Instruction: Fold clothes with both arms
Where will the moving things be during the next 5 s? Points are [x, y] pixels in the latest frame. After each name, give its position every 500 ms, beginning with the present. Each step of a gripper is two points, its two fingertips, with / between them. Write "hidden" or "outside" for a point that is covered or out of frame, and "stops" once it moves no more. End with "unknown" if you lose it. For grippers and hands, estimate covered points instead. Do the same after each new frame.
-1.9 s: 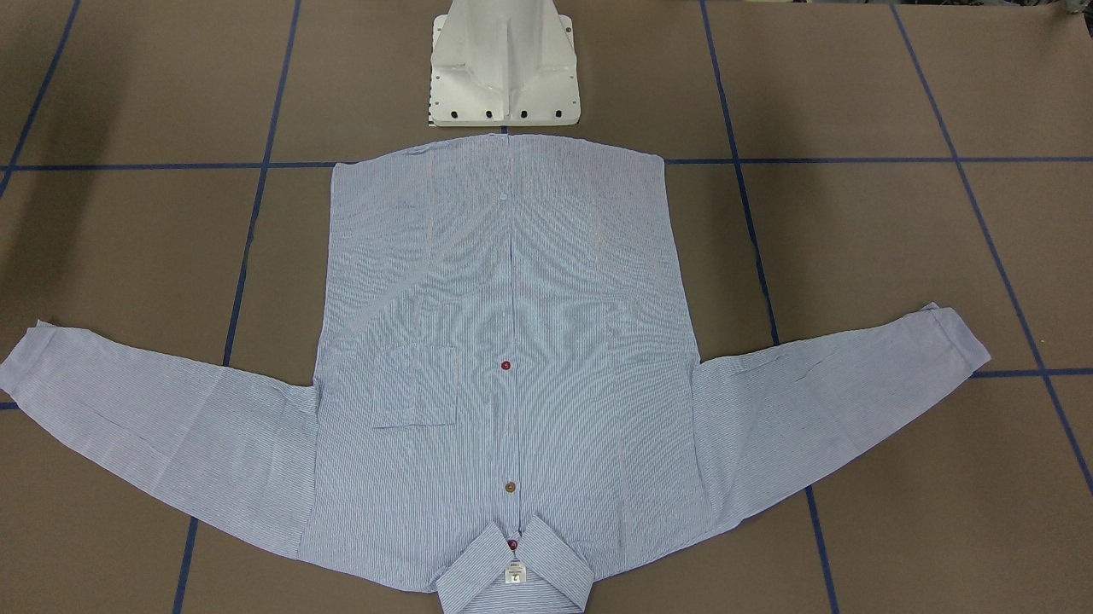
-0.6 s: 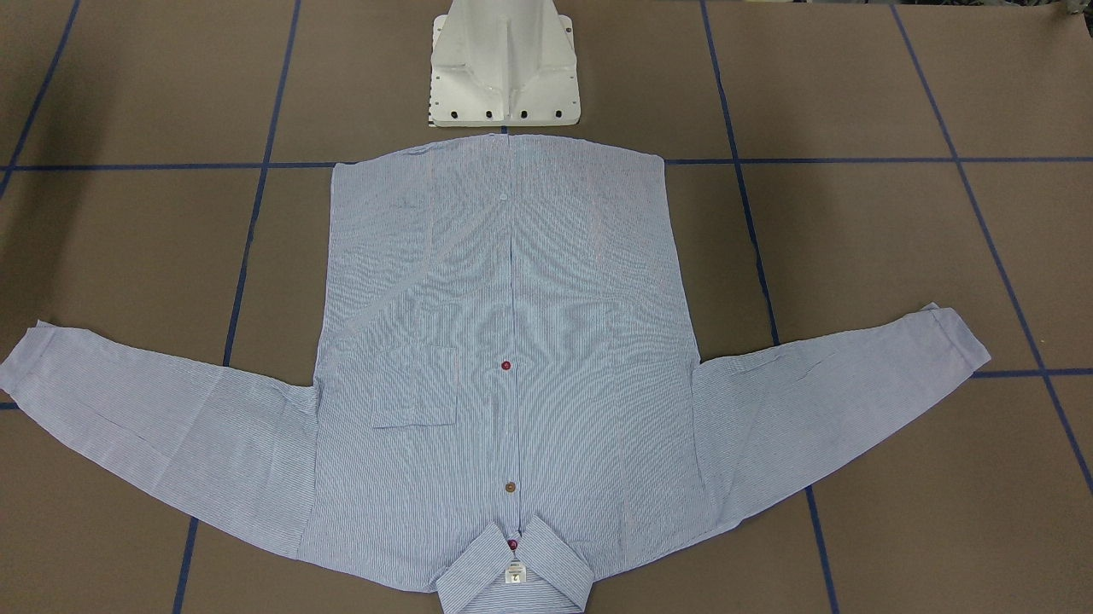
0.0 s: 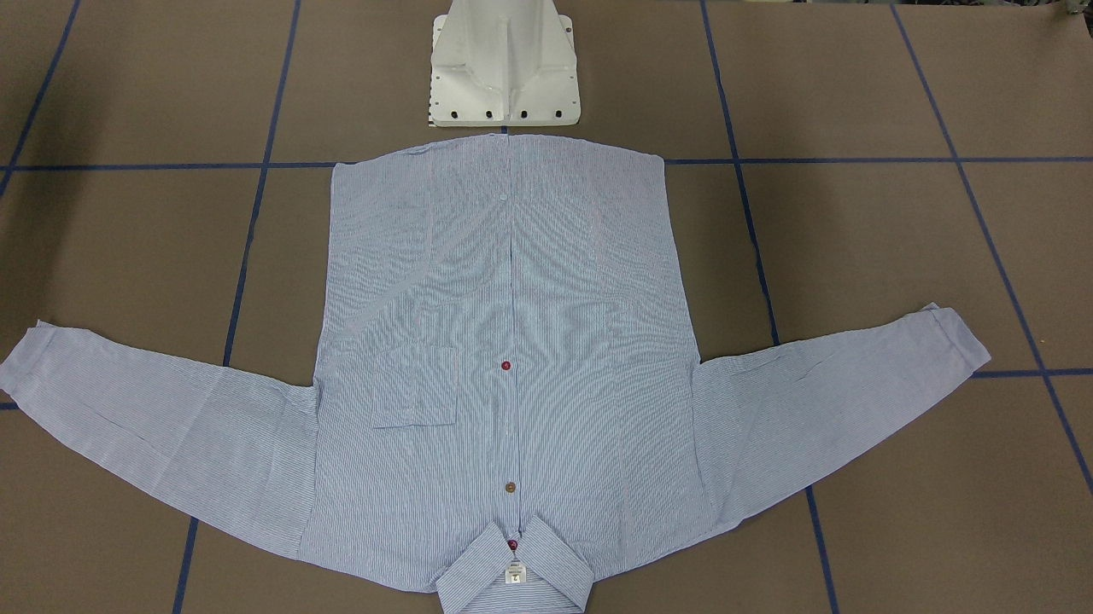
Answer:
light blue striped shirt: [502, 375] [502, 375] [502, 375] [502, 375] [502, 375] [502, 375] [503, 376] [504, 377] [516, 376] [535, 375] [538, 375]
robot's right gripper: outside outside [7, 323]/outside [31, 332]/[1, 326] [45, 334]/[17, 329] [48, 335]/[27, 331] [38, 333]/[37, 333] [33, 343]/[32, 343] [179, 384]/[178, 385] [426, 391]/[424, 391] [504, 391]/[502, 391]

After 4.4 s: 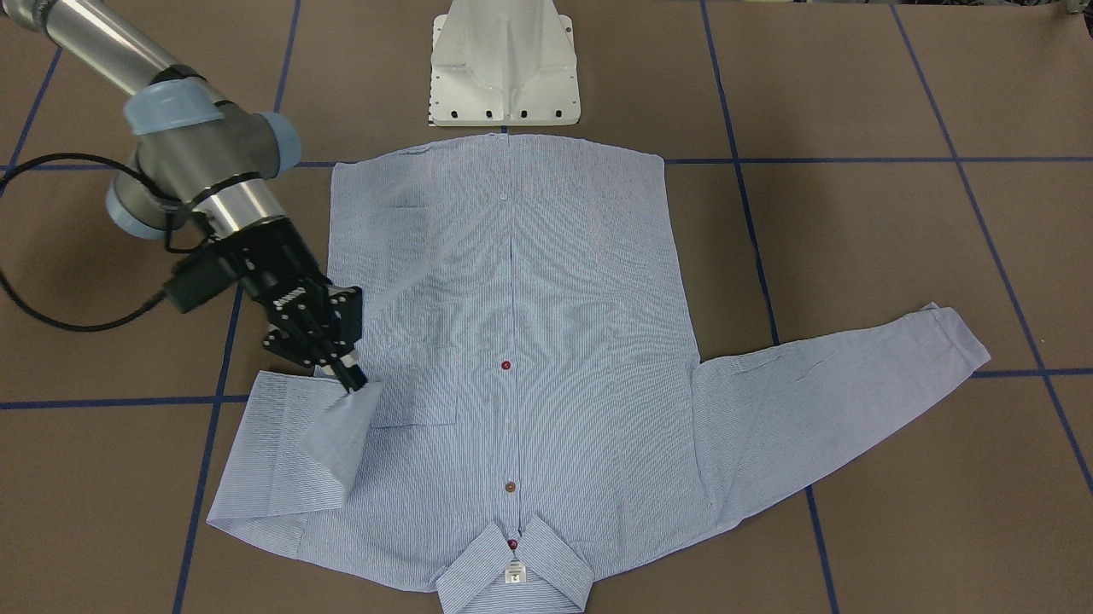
robot's left gripper: outside outside outside outside outside outside outside outside outside outside/[1089, 271] [1082, 303]/[1026, 284]
robot's right gripper: [395, 391]/[393, 392] [498, 388]/[497, 389] [524, 406]/[523, 406] [548, 403]/[546, 402] [572, 403]/[570, 403] [596, 395]/[593, 394] [641, 382]/[599, 381] [631, 394]/[559, 389] [503, 403]/[419, 400] [255, 367]/[160, 380] [17, 330]/outside

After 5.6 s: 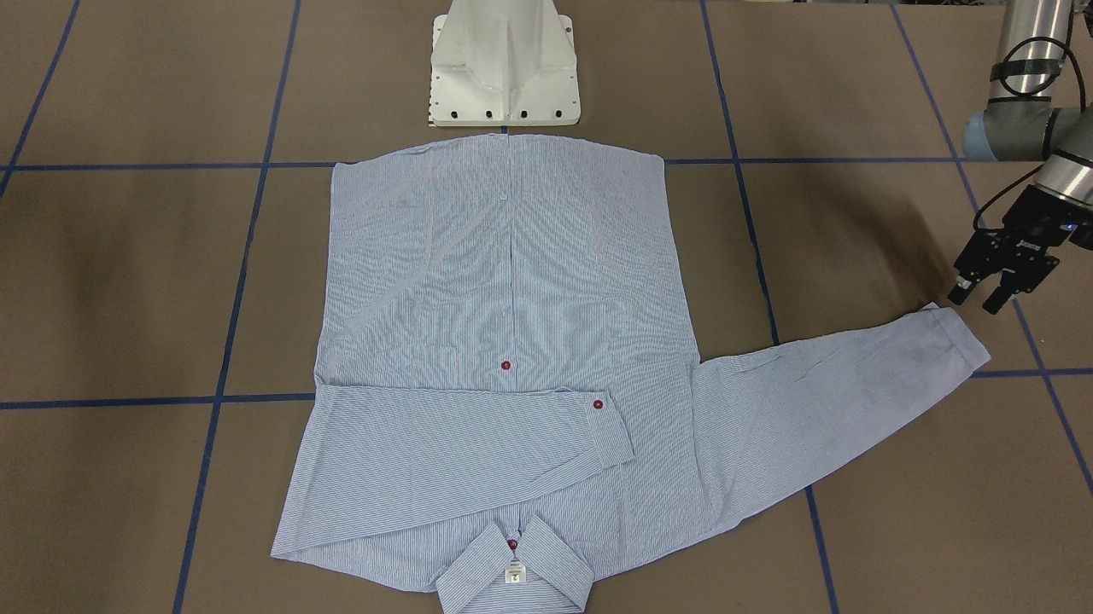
light blue striped shirt: [548, 372] [548, 372] [548, 372] [548, 372] [545, 372] [537, 373] [530, 373] [518, 371] [505, 368] stops
robot's left gripper: [989, 312]/[951, 301] [963, 316]/[938, 311] [954, 320]/[930, 316] [944, 321]/[936, 319] [932, 316]/[931, 316] [903, 323]/[902, 322] [793, 342]/[792, 341] [620, 343]/[619, 342] [511, 337]/[509, 337] [468, 338]/[467, 337] [432, 342]/[430, 341]

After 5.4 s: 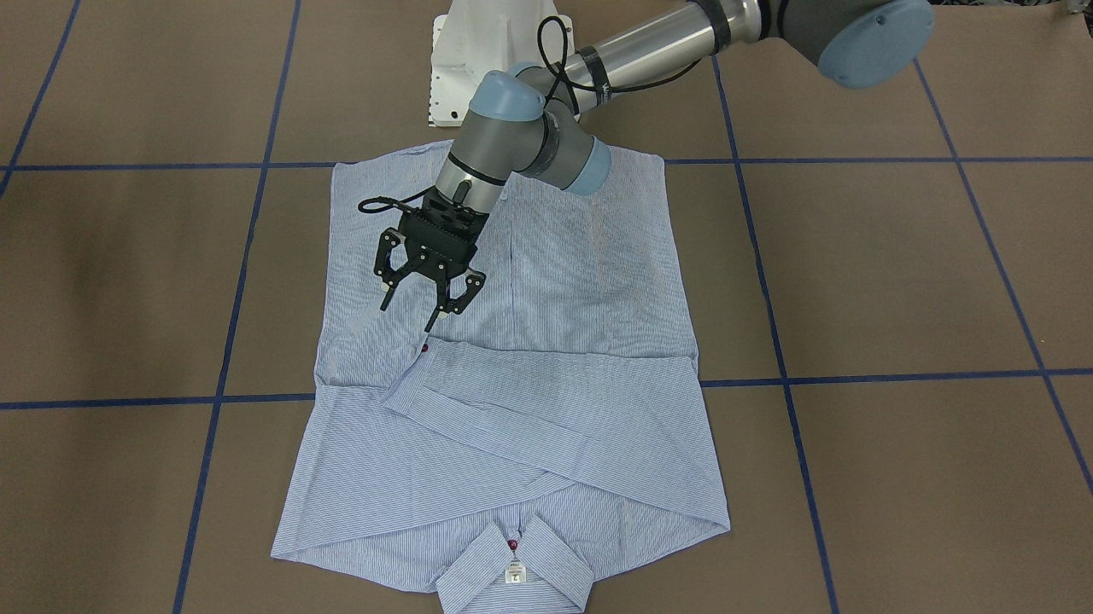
robot's left gripper: [423, 329]/[387, 311] [448, 303]/[393, 269] [544, 254]/[488, 222] [651, 211]/[595, 188] [669, 181]/[619, 172] [673, 168]/[627, 164] [669, 167]/[631, 165] [666, 169]/[635, 168] [655, 171]/[645, 170] stops
robot's right gripper: outside [7, 299]/outside [182, 240]/[109, 251] [282, 165]/[220, 169] [317, 149]/[259, 151] [320, 148]/[262, 150] [323, 147]/[265, 149] stops

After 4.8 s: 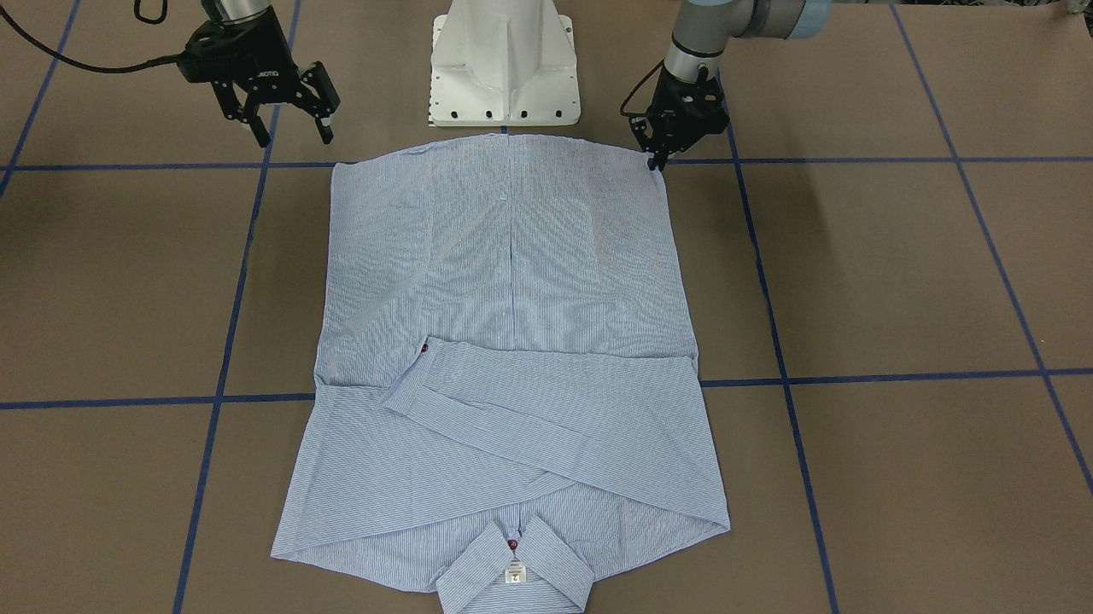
robot's right gripper: [328, 144]/[270, 148] [329, 143]/[271, 147] [324, 146]/[267, 148] [333, 143]/[281, 143] [337, 164]/[303, 163] [342, 168]/[312, 167] [344, 169]/[321, 168] [344, 171]/[324, 171] [350, 173]/[336, 173] [350, 178]/[336, 178] [339, 181]/[338, 181]

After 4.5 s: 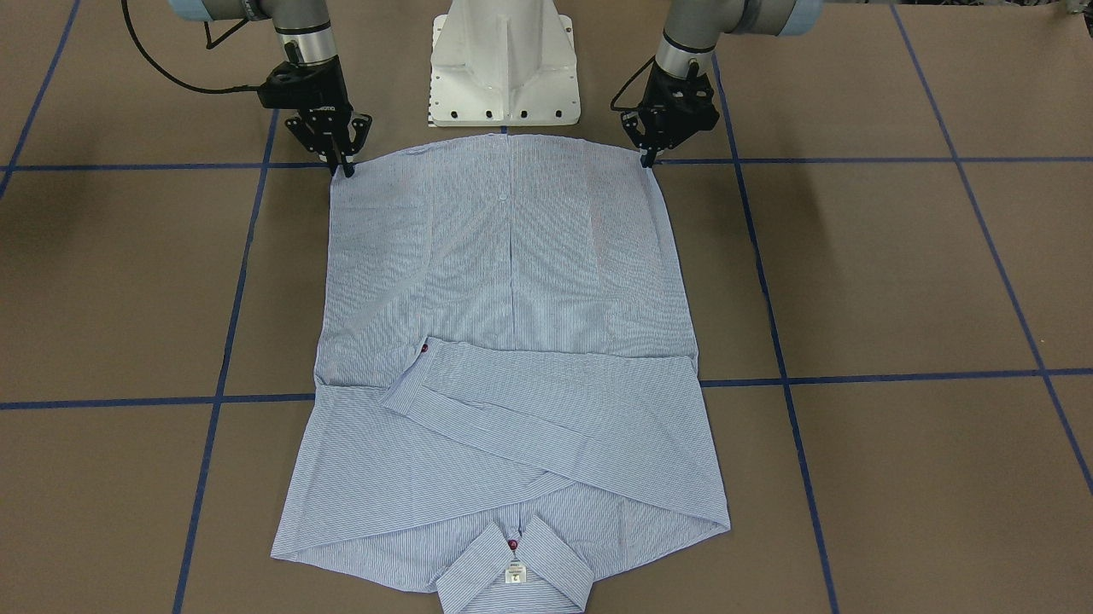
light blue striped shirt: [502, 368] [501, 369] [500, 366] [496, 315] [493, 264] [492, 237] [495, 264] [496, 291] [497, 319] [497, 341] [496, 341]
robot's left gripper: [645, 168]/[644, 168] [644, 168]/[643, 168] [640, 165]/[639, 165] [626, 116]/[625, 116] [653, 1]/[651, 0] [645, 79]/[643, 78] [684, 202]/[682, 202] [713, 312]/[711, 312] [700, 371]/[699, 371] [693, 386]/[691, 386] [689, 380]/[687, 380]
robot's right gripper: [349, 179]/[336, 178] [339, 181]/[338, 181] [340, 176]/[339, 176] [322, 134]/[321, 134] [294, 32]/[293, 32] [315, 95]/[313, 95] [311, 210]/[309, 210] [303, 326]/[301, 325] [310, 393]/[308, 393] [310, 412]/[308, 411] [310, 427]/[309, 427]

